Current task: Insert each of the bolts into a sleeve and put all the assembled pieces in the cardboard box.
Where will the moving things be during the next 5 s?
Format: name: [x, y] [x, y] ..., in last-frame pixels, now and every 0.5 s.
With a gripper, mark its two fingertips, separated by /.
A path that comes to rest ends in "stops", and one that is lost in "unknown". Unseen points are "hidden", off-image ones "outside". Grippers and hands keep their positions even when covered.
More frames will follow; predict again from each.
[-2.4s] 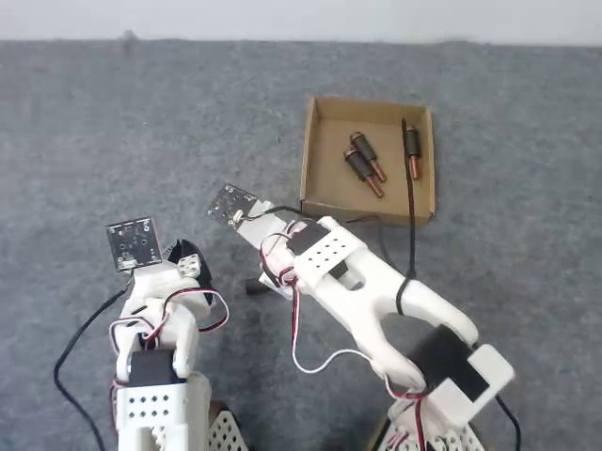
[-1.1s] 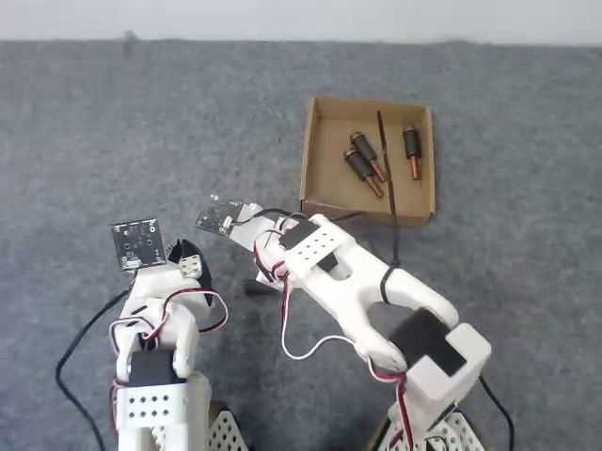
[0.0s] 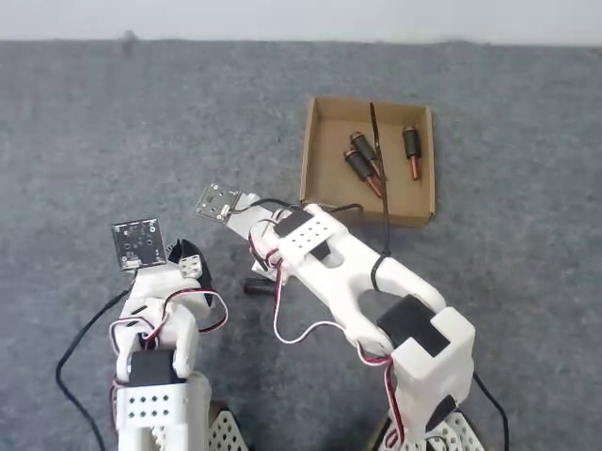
left gripper: [178, 241]/[183, 240] [178, 241]/[183, 240] [178, 241]/[183, 240] [178, 241]/[183, 240] [181, 238]/[187, 237] [203, 226]/[210, 225] [221, 220]/[230, 221] [250, 231]/[259, 241] [279, 241]/[281, 264] [292, 235]/[293, 260] [293, 235]/[293, 257]
right gripper: [277, 270]/[289, 254] [309, 258]/[323, 246] [360, 266]/[378, 260] [414, 277]/[432, 275] [455, 292]/[474, 293] [466, 296]/[484, 297] stops

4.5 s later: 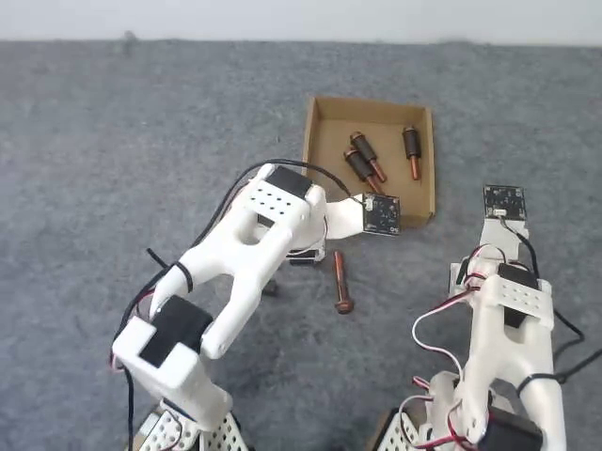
copper bolt: hidden hidden hidden hidden hidden [273, 250] [243, 236] [210, 248] [189, 258] stops
black sleeve: [261, 287] [261, 287] [261, 287] [261, 287] [257, 294] [255, 303] stops
left gripper: [293, 235]/[293, 260] [293, 235]/[293, 257] [293, 235]/[292, 254] [299, 239]/[297, 251] [302, 242]/[306, 253] [277, 239]/[288, 246] [238, 227]/[251, 228] [202, 239]/[215, 237] [181, 249]/[194, 247] stops
right gripper: [465, 292]/[483, 294] [465, 292]/[483, 294] [465, 292]/[483, 294] [465, 292]/[483, 294] [465, 292]/[483, 294] [465, 294]/[483, 296] [465, 294]/[483, 296] [456, 279]/[475, 280] [446, 236]/[465, 236] [435, 158]/[455, 157] [430, 132]/[451, 131]

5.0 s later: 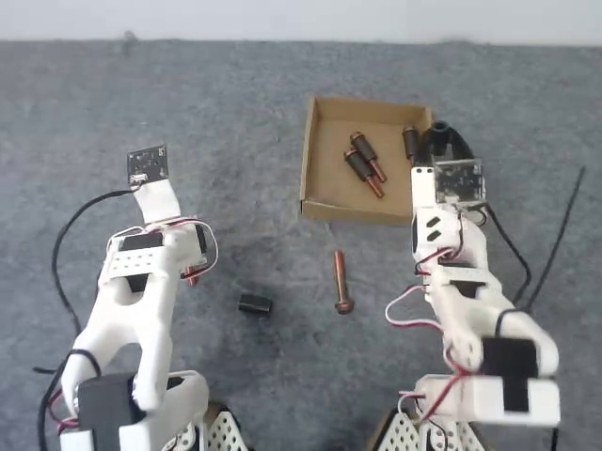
black sleeve: [439, 137] [412, 148] [354, 191] [339, 227] [326, 237] [319, 242] stops
copper bolt: [187, 257] [187, 257] [187, 256] [188, 254] [191, 244] hidden [239, 176] [273, 163] [298, 181] [306, 189] [306, 195]
left gripper: [179, 249]/[192, 246] [179, 249]/[192, 246] [179, 247]/[192, 244] [180, 245]/[193, 242] [184, 234]/[197, 232] [218, 199]/[231, 199] [232, 169]/[246, 169] [266, 156]/[279, 157] [292, 176]/[305, 178] [300, 186]/[313, 189] [299, 192]/[312, 195]
right gripper: [430, 132]/[451, 131] [402, 145]/[422, 143] [345, 187]/[365, 184] [329, 225]/[349, 219] [316, 235]/[336, 229] [309, 240]/[329, 234] stops

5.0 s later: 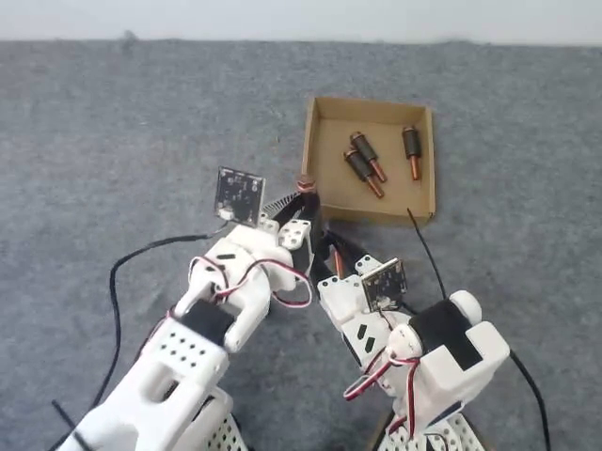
black sleeve: [320, 242] [320, 242] [320, 242] [320, 242] hidden [322, 240] [326, 238] [330, 237] [331, 239] [335, 237] [338, 236]
copper bolt: [306, 195] [305, 191] [309, 192] [311, 194] [319, 199] [318, 214] [323, 226] [330, 231] [332, 235] [335, 233] [338, 232]
left gripper: [299, 192]/[312, 195] [298, 187]/[311, 190] [302, 188]/[315, 191] [304, 191]/[317, 193] [312, 195]/[325, 198] [311, 210]/[324, 213] [308, 218]/[330, 225] [311, 221]/[338, 230] [317, 228]/[344, 235] [295, 206]/[327, 215] [254, 215]/[279, 221]
right gripper: [309, 240]/[329, 234] [309, 240]/[329, 234] [309, 240]/[329, 234] [309, 240]/[329, 234] [311, 240]/[332, 234] [312, 238]/[333, 232] [317, 235]/[337, 230] [321, 234]/[342, 228] [323, 233]/[343, 226] [325, 232]/[346, 226] [328, 232]/[348, 225]

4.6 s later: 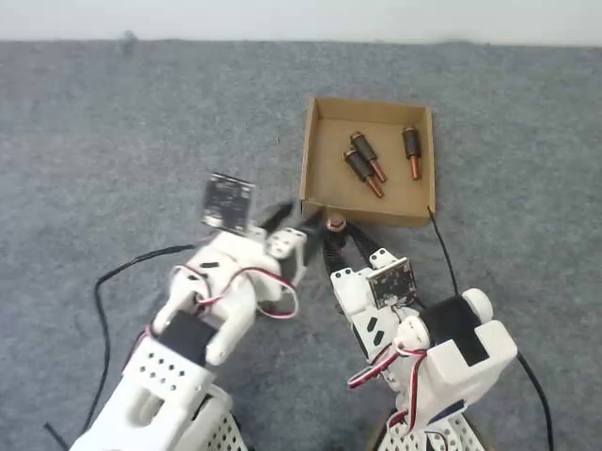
black sleeve: [336, 237] [339, 236] [342, 235] [362, 217] [398, 175] [410, 151] hidden hidden hidden hidden hidden
copper bolt: [336, 233] [339, 232] [342, 232] [362, 213] [399, 172] [409, 147] [404, 144] hidden hidden hidden hidden
left gripper: [291, 202]/[324, 210] [245, 218]/[268, 223] [199, 235]/[212, 236] [172, 246]/[179, 245] [172, 248]/[180, 247] stops
right gripper: [325, 232]/[346, 225] [328, 232]/[349, 225] [331, 231]/[352, 225] [351, 213]/[372, 209] [387, 171]/[408, 168] [397, 145]/[418, 142] [392, 144]/[412, 140] [382, 162]/[400, 155] [384, 163]/[405, 157] [385, 165]/[410, 158] [369, 183]/[395, 175]

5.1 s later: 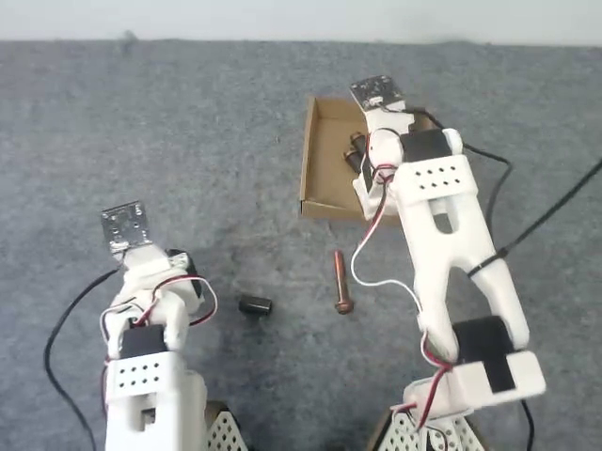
black sleeve: [255, 304] [255, 304] [255, 304] hidden hidden hidden hidden hidden hidden hidden [439, 293]
left gripper: [166, 252]/[173, 250] [143, 272]/[151, 269] [128, 286]/[135, 283] [124, 289]/[131, 286] [118, 284]/[126, 281] [112, 278]/[119, 276] [111, 277]/[119, 275] [114, 273]/[122, 271] [117, 272]/[124, 269] [120, 271]/[127, 268] [144, 264]/[151, 262]
right gripper: [368, 188]/[393, 179] [328, 241]/[351, 226] [287, 292]/[305, 271] [259, 321]/[270, 296] [254, 320]/[261, 294] [250, 317]/[256, 292] [250, 314]/[254, 294] [262, 298]/[270, 282] [320, 292]/[333, 281] [390, 289]/[406, 284] [441, 294]/[460, 293]

